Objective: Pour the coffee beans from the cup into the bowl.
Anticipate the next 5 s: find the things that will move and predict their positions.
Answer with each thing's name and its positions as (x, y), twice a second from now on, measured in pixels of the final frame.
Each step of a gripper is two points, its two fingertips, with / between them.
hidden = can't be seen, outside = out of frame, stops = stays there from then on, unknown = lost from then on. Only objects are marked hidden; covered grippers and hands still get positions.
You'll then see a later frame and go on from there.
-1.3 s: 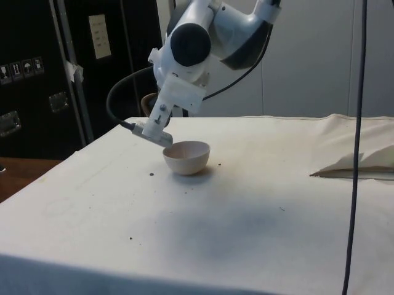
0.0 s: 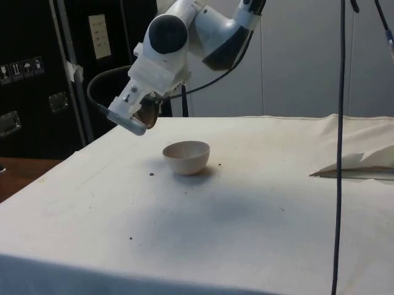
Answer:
small brown wooden cup: (146, 112) (147, 112) (150, 114) (153, 117) (155, 121) (156, 124) (156, 127) (155, 129) (155, 132) (153, 134) (152, 136)
black two-finger gripper: (153, 111)/(159, 114) (155, 109)/(161, 112) (158, 112)/(164, 114) (161, 115)/(167, 116) (164, 117)/(171, 118) (165, 120)/(172, 120) (165, 123)/(172, 123) (165, 126)/(171, 126) (164, 129)/(171, 129) (163, 132)/(170, 132) (162, 134)/(169, 135)

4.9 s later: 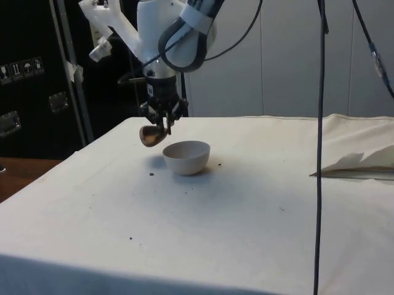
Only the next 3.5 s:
small brown wooden cup: (153, 136) (150, 138) (150, 139) (147, 140) (147, 144) (150, 156) stops
black two-finger gripper: (163, 134)/(169, 135) (160, 136)/(167, 138) (159, 138)/(167, 140) (157, 139)/(164, 141) (156, 144)/(163, 146) (152, 147)/(169, 146) (142, 143)/(177, 142) (137, 130)/(172, 129)

